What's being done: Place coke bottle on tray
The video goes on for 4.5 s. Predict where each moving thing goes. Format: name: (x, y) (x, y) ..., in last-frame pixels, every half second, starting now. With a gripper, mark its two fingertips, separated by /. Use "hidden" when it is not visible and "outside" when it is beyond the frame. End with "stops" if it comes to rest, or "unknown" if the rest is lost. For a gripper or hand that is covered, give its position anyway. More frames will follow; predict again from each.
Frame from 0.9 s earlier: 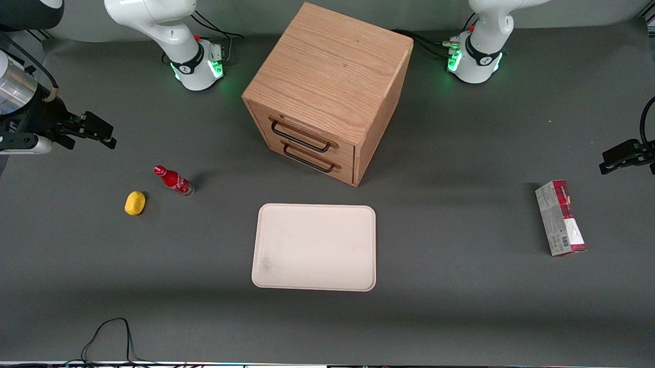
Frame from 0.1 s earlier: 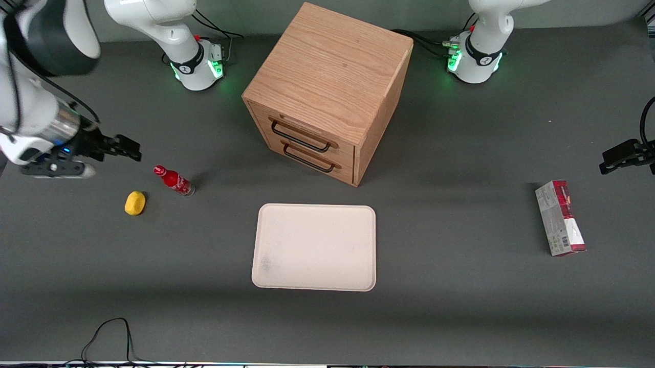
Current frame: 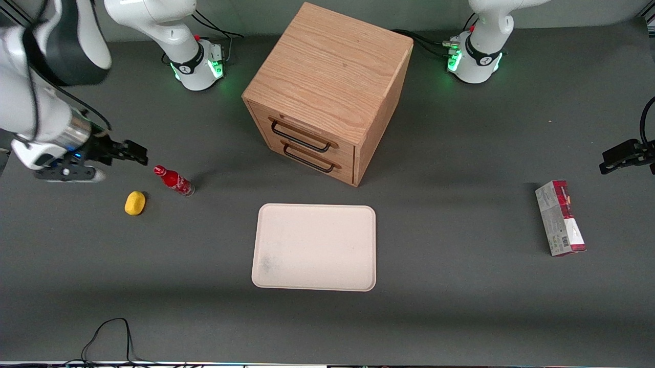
red coke bottle: (175, 181) (175, 181) (175, 181) (173, 183) (151, 185) (155, 211) (211, 245) (261, 264) (265, 268) (269, 271)
gripper: (114, 162)/(146, 162) (149, 172)/(177, 171) (151, 173)/(175, 172) (158, 174)/(167, 174) (131, 176)/(142, 175) (118, 198)/(131, 195) (199, 244)/(211, 240) (253, 262)/(264, 258) (251, 262)/(271, 258) (217, 257)/(252, 252)

